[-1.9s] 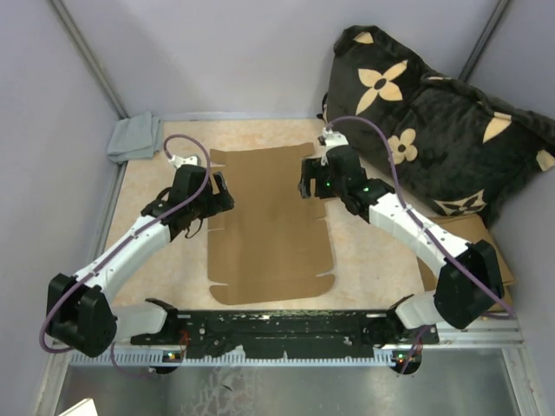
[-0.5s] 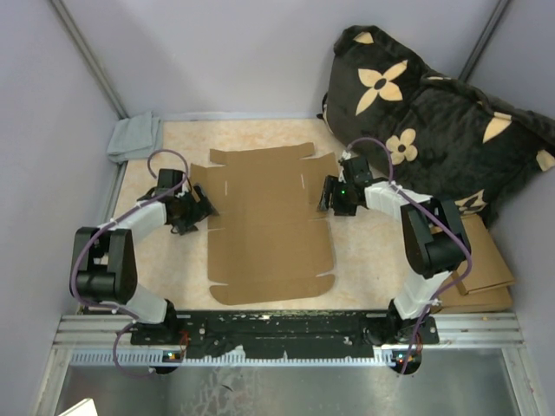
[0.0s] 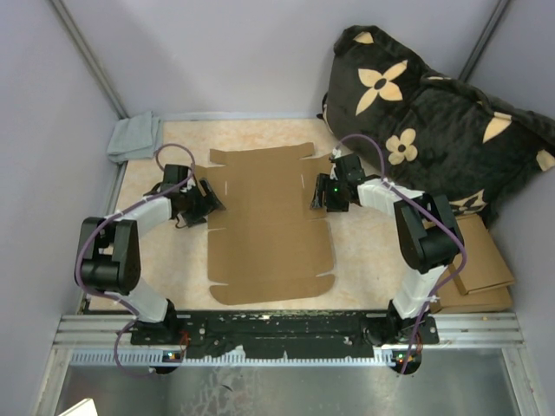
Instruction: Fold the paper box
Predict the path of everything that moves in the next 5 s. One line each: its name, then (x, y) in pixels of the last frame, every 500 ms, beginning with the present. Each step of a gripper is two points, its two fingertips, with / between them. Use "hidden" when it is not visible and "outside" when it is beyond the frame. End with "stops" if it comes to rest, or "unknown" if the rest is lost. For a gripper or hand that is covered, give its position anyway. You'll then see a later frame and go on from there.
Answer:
robot's left gripper: (207, 220)/(224, 208) (211, 221)/(227, 211) (223, 216)/(238, 206) (236, 212)/(251, 204) (239, 218)/(254, 209) (240, 217)/(254, 208) (240, 217)/(254, 209) (231, 221)/(248, 212) (214, 167)/(233, 158) (206, 161)/(222, 151) (211, 158)/(226, 149)
robot's right gripper: (311, 208)/(326, 209) (311, 208)/(325, 210) (307, 210)/(320, 211) (303, 213)/(316, 214) (301, 213)/(314, 213) (294, 211)/(308, 212) (291, 213)/(304, 214) (291, 215)/(305, 215) (298, 144)/(315, 145) (305, 155)/(322, 157) (303, 152)/(320, 153)

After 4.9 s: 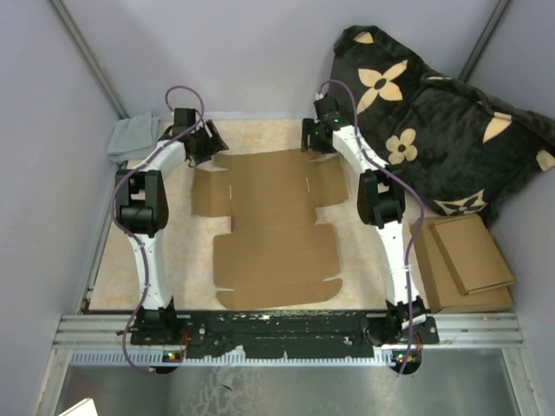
robot's left gripper: (211, 157)/(226, 148) (216, 158)/(230, 149) (224, 155)/(237, 146) (235, 147)/(248, 139) (239, 159)/(251, 152) (214, 149)/(227, 140) (210, 157)/(223, 148) (225, 154)/(237, 145) (238, 159)/(249, 151) (228, 151)/(240, 142) (216, 142)/(229, 136)
robot's right gripper: (304, 152)/(321, 152) (298, 154)/(314, 155) (296, 152)/(312, 152) (283, 150)/(299, 149) (277, 158)/(292, 157) (277, 157)/(291, 157) (277, 157)/(291, 157) (277, 157)/(291, 157) (277, 157)/(292, 157) (288, 158)/(304, 158) (307, 151)/(326, 151)

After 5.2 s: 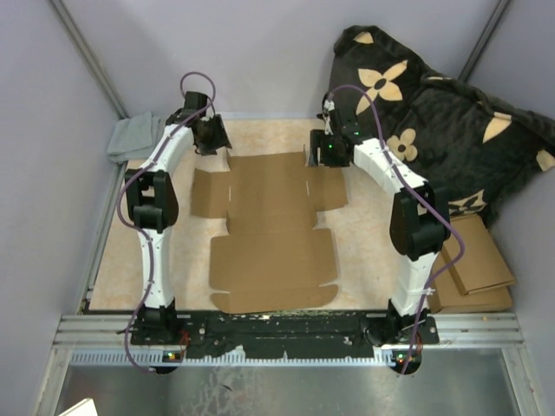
brown cardboard box blank: (271, 232) (272, 232) (280, 233) (284, 227) (282, 236) (281, 237) (281, 237) (285, 232) (282, 235) (282, 242) (284, 246)
robot's left gripper: (217, 153)/(230, 147) (228, 155)/(228, 155) (230, 150)/(230, 150) (235, 150)/(235, 150) (226, 161)/(226, 161) (231, 170)/(231, 170) (233, 170)/(233, 170) (224, 158)/(238, 163) (216, 158)/(225, 159) (218, 189)/(225, 190) (223, 187)/(229, 187)
robot's right gripper: (310, 165)/(329, 165) (311, 167)/(330, 167) (316, 168)/(335, 168) (329, 151)/(351, 151) (333, 164)/(351, 163) (334, 165)/(345, 164) (339, 169)/(339, 169) (331, 159)/(332, 159) (321, 166)/(321, 166) (327, 167)/(327, 167) (327, 171)/(327, 171)

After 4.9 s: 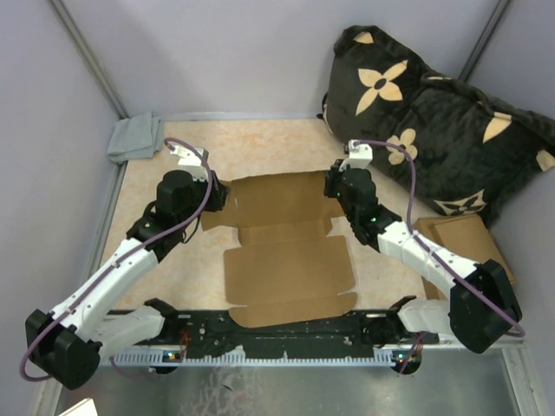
brown cardboard box blank: (284, 246) (284, 247) (284, 249) (282, 249) (280, 249) (272, 251) (271, 251) (271, 252) (272, 256) stops
robot's left gripper: (222, 187)/(228, 188) (226, 188)/(232, 188) (226, 194)/(226, 194) (222, 198)/(222, 198) (220, 199)/(220, 199) (218, 198)/(218, 198) (218, 198)/(218, 198) (220, 202)/(220, 202) (220, 208)/(220, 208) (220, 210)/(220, 210) (220, 213)/(220, 213)
robot's right gripper: (327, 171)/(327, 171) (327, 171)/(327, 171) (316, 178)/(337, 178) (371, 153)/(389, 158) (348, 178)/(362, 179) (327, 184)/(337, 181) (315, 197)/(322, 193) (315, 203)/(323, 198) (316, 204)/(326, 196) (319, 213)/(331, 206) (320, 211)/(333, 204)

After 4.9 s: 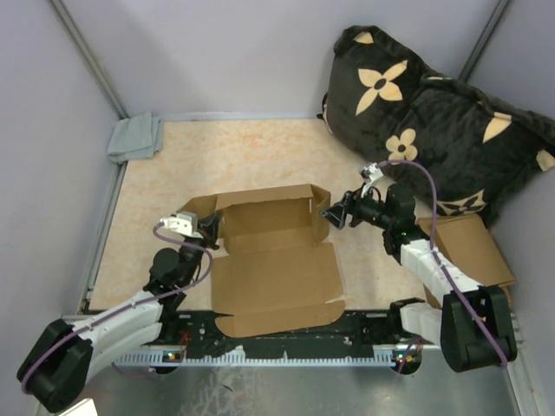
brown cardboard box blank: (272, 257) (271, 260) (271, 259) (274, 258) (275, 256) (277, 257) (276, 260) (275, 259) (275, 259) (275, 258) (283, 253)
robot's left gripper: (220, 213)/(220, 213) (223, 213)/(223, 213) (224, 214)/(224, 214) (224, 215)/(224, 215) (224, 215)/(224, 215) (226, 215)/(226, 215) (228, 217)/(228, 217) (228, 217)/(228, 217) (229, 218)/(229, 218) (229, 217)/(229, 217) (207, 189)/(225, 192)
robot's right gripper: (320, 211)/(333, 204) (313, 218)/(324, 210) (310, 217)/(319, 212) (304, 218)/(320, 210) (311, 211)/(314, 209) (302, 219)/(317, 209) (304, 209)/(324, 198) (310, 201)/(318, 197) (306, 211)/(316, 206) (314, 208)/(315, 207) (326, 205)/(327, 205)

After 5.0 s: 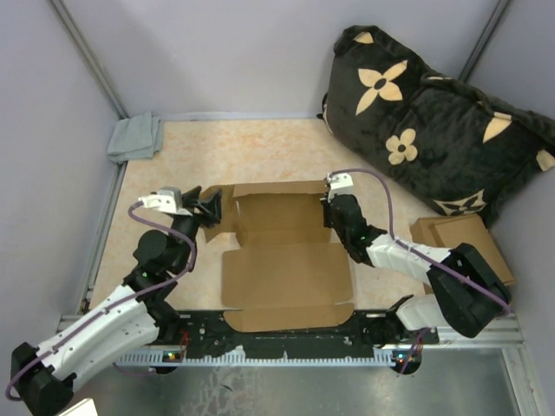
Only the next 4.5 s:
brown cardboard box blank: (284, 253) (293, 244) (293, 254) stops
robot's left gripper: (202, 187)/(221, 189) (165, 166)/(183, 158) (196, 194)/(211, 189) (214, 214)/(223, 215) (225, 220)/(232, 223) (210, 211)/(220, 213) (183, 211)/(196, 206) (205, 209)/(212, 207) (224, 210)/(228, 211) (236, 213)/(241, 216)
robot's right gripper: (328, 205)/(328, 205) (344, 202)/(344, 201) (338, 205)/(338, 205) (337, 204)/(338, 204) (335, 204)/(336, 204) (336, 203)/(337, 203) (336, 203)/(337, 203) (333, 204)/(334, 204) stops

